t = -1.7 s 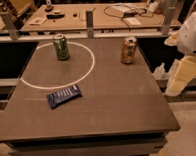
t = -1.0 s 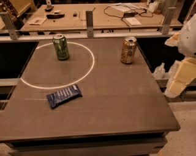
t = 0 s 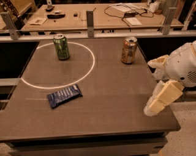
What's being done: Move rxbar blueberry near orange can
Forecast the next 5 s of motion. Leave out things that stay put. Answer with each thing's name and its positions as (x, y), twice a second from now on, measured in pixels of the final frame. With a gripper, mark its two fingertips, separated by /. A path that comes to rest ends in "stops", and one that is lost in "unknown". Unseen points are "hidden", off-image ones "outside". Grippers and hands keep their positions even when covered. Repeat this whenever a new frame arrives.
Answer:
white gripper with yellow fingers: (146, 113)/(148, 63) (135, 122)/(137, 70) (128, 127)/(131, 73) (123, 131)/(126, 75) (109, 137)/(114, 80) (92, 142)/(102, 83) (78, 138)/(96, 81) (67, 133)/(90, 79) (63, 129)/(89, 78) (61, 125)/(88, 77) (61, 120)/(86, 75)

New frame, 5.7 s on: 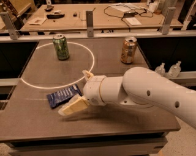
blue rxbar blueberry: (64, 96) (64, 96) (64, 96) (64, 97) (62, 98) (60, 100) (61, 100) (72, 92) (79, 88) (83, 86) (88, 84)
white gripper with yellow fingers: (60, 112)/(84, 72) (58, 113)/(79, 72) (59, 114)/(76, 75) (61, 113)/(74, 79) (61, 109)/(72, 84) (61, 106)/(69, 88) (63, 104)/(70, 89) (71, 96)/(81, 83) (76, 92)/(88, 81) (80, 90)/(92, 80) (83, 89)/(97, 79)

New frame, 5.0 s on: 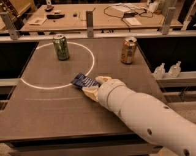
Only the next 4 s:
blue rxbar blueberry: (88, 84) (99, 75) (109, 69) (118, 66) (124, 68) (124, 70) (124, 71) (125, 71) (128, 71)
white gripper with yellow fingers: (83, 89)/(97, 79) (94, 80)/(108, 71) (103, 74)/(119, 66) (112, 71)/(128, 64) (117, 72)/(133, 66) (118, 74)/(133, 68) (118, 74)/(133, 69) (119, 74)/(134, 69) (122, 74)/(139, 69)

